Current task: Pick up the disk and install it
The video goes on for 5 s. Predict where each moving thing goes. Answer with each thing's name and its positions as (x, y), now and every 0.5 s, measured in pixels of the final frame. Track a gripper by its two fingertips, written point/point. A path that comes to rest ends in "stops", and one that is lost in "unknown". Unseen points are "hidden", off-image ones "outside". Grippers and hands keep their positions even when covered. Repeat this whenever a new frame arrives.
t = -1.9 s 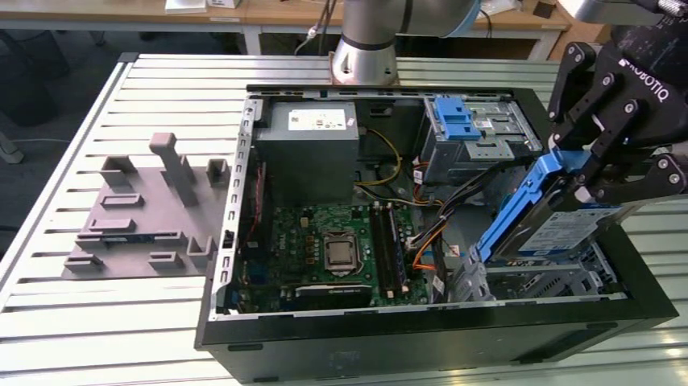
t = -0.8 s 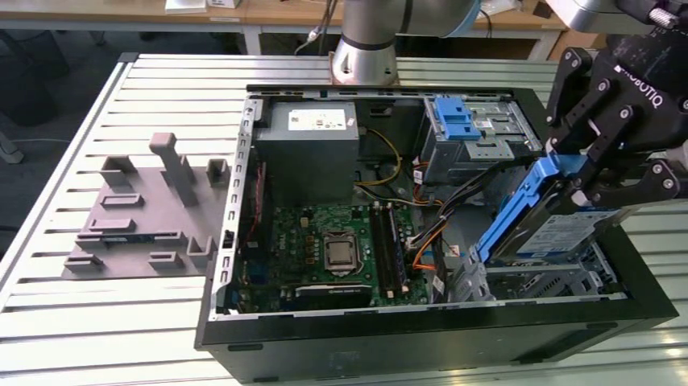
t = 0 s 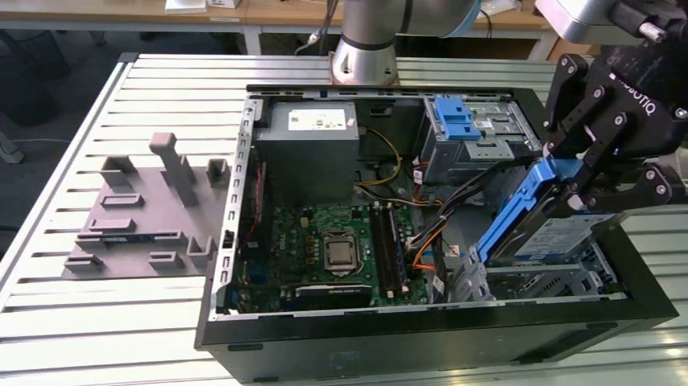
hard disk in blue caddy: (546, 220) (543, 223) (540, 227) (537, 231) (535, 234) (533, 237) (530, 241) (518, 262) (508, 278) stops
gripper: (543, 184)/(556, 210) (541, 188)/(553, 213) (538, 192)/(550, 217) (535, 196)/(547, 221) (532, 200)/(543, 225) (529, 204)/(540, 229) (526, 208)/(537, 232) (524, 211)/(535, 236) (521, 210)/(535, 241) (520, 213)/(532, 241) (523, 225)/(526, 233)

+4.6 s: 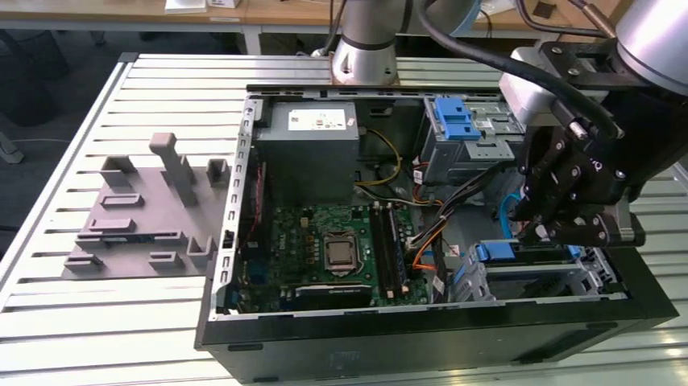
gripper: (521, 216)/(531, 239) (523, 226)/(526, 232) (523, 231)/(523, 231) (522, 232)/(522, 233) (521, 233)/(522, 234) (521, 234)/(521, 234) (526, 233)/(526, 234) (533, 232)/(533, 232) (539, 230)/(539, 231) (543, 228)/(544, 228) (546, 224)/(546, 225)

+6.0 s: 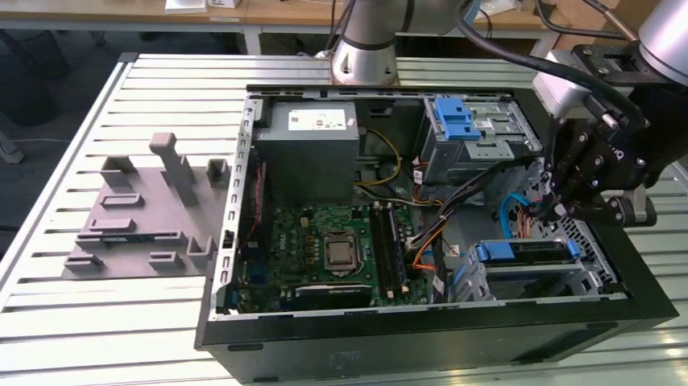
gripper: (547, 214)/(547, 215) (548, 211)/(549, 211) (549, 208)/(549, 208) (550, 206)/(550, 206) (550, 205)/(550, 205) (550, 204)/(551, 204) (552, 202)/(552, 203) (556, 200)/(556, 200) (558, 198)/(559, 199) stops

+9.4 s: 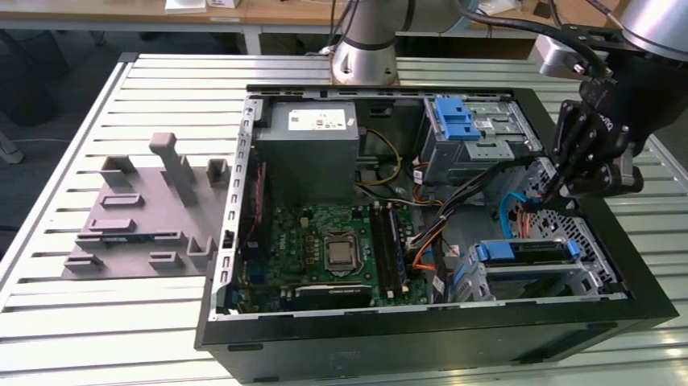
gripper: (554, 198)/(556, 203) (555, 201)/(556, 205) (556, 205)/(557, 210) (557, 208)/(559, 213) (557, 209)/(560, 214) (560, 215)/(562, 220) (561, 219)/(563, 224) (558, 221)/(560, 226) (556, 224)/(559, 229) (557, 228)/(560, 233) (557, 229)/(560, 234)

